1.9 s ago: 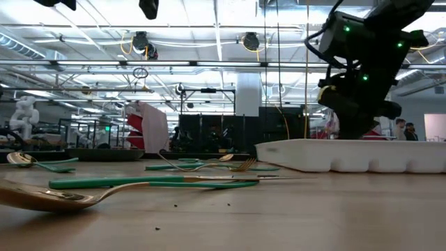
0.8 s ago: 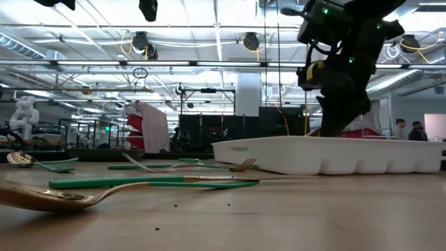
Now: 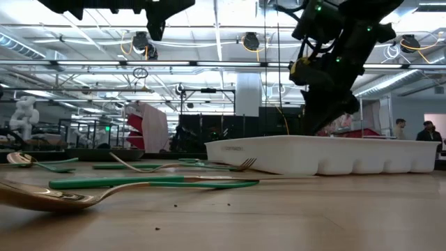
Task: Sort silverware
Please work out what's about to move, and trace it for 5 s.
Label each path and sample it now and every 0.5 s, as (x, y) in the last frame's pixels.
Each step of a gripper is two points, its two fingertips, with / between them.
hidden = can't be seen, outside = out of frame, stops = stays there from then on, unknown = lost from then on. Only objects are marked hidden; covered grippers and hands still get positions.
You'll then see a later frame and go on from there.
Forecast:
white cutlery tray: (321, 155) (321, 155) (321, 155) (321, 155) (325, 155) (341, 155) (347, 155) stops
robot's left gripper: (196, 2)/outside (198, 4)/outside (198, 9)/outside (197, 14)/outside (197, 19)/(199, 2) (197, 20)/(199, 3) (197, 19)/(199, 2) (197, 19)/(199, 1) (196, 20)/(199, 2) (196, 21)/(199, 4) (195, 24)/(199, 8)
robot's right gripper: (301, 136)/(304, 138) (293, 137)/(296, 138) (294, 119)/(294, 119) (298, 141)/(298, 141) (319, 148)/(319, 148) (339, 147)/(339, 147) (354, 133)/(354, 133) (327, 114)/(327, 114) (315, 143)/(315, 143) (324, 138)/(324, 138) (322, 149)/(322, 149)

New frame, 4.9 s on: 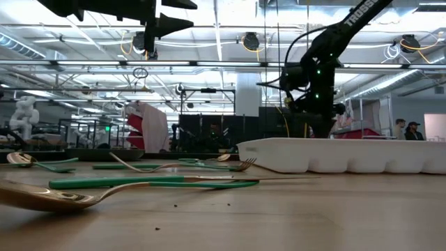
robot's left gripper: (195, 24)/(199, 8) (195, 24)/(199, 7) (195, 26)/(199, 10) (196, 70)/(203, 59) (210, 116)/(219, 112) (209, 141)/(219, 139) (202, 157)/(212, 157) (214, 161)/(221, 160) (216, 162)/(216, 162) (217, 144)/(217, 144) (221, 139)/(223, 138)
robot's right gripper: (320, 147)/(320, 147) (336, 148)/(336, 148) (322, 128)/(322, 128) (332, 59)/(332, 59) (347, 41)/(349, 46) (351, 33)/(352, 41) (352, 29)/(352, 38) (350, 28)/(351, 37) (349, 21)/(349, 31) stops

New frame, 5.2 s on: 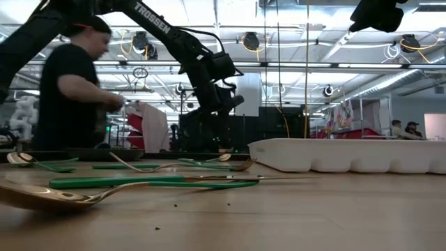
robot's left gripper: (221, 138)/(227, 137) (214, 150)/(223, 148) (215, 157)/(224, 156) (215, 153)/(224, 153) (213, 158)/(220, 158) (219, 141)/(224, 141) (214, 148)/(222, 146) (209, 158)/(217, 157) (216, 161)/(217, 161) (217, 157)/(217, 157) (222, 139)/(222, 139)
robot's right gripper: (350, 22)/(350, 31) (350, 21)/(349, 31) (351, 20)/(350, 29) (351, 20)/(350, 29) (351, 19)/(350, 28) (350, 13)/(348, 24) (352, 10)/(350, 21) (351, 9)/(350, 21) (348, 5)/(346, 17) (348, 5)/(346, 17) (344, 20)/(345, 28)

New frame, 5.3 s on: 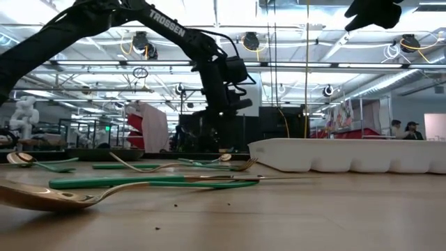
robot's left gripper: (226, 140)/(230, 140) (214, 157)/(222, 157) (215, 160)/(218, 160) (216, 161)/(216, 161) (217, 153)/(217, 153) (218, 108)/(218, 108) outside outside outside outside outside
robot's right gripper: (344, 19)/(345, 31) (344, 17)/(345, 32) (344, 16)/(345, 31) (342, 16)/(343, 32) (341, 18)/(342, 33) (309, 51)/(317, 55) (257, 99)/(264, 102) (237, 129)/(241, 129) (236, 148)/(241, 148) (240, 152)/(244, 151) (241, 153)/(243, 152)

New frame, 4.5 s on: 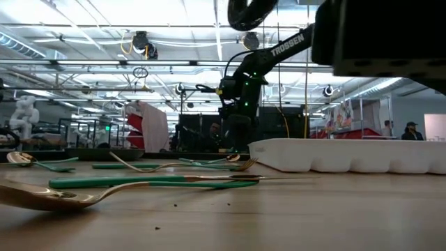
robot's left gripper: outside outside (189, 20)/(191, 19) (214, 103)/(214, 102) (224, 141)/(224, 141) (229, 150)/(229, 150) (232, 152)/(232, 152) (221, 143)/(221, 143) (228, 144)/(228, 144) (229, 161)/(229, 161) (229, 149)/(229, 149)
robot's right gripper: (240, 152)/(244, 151) (241, 153)/(243, 152) (257, 121)/(257, 121) (303, 15)/(303, 15) outside outside outside outside outside outside outside

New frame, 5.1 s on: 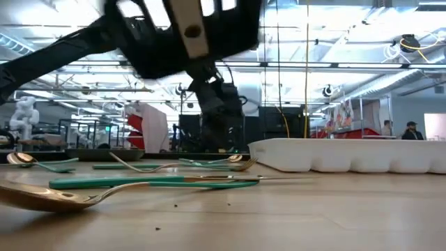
robot's left gripper: (227, 150)/(227, 150) (236, 155)/(236, 155) (235, 155)/(235, 155) (245, 143)/(245, 143) (233, 156)/(233, 156) (238, 145)/(238, 145) (243, 151)/(243, 151) (234, 158)/(234, 158) (215, 114)/(215, 114) outside outside
robot's right gripper: outside outside outside outside outside outside outside outside (289, 25)/(289, 25) (240, 90)/(237, 89) (229, 138)/(222, 136)

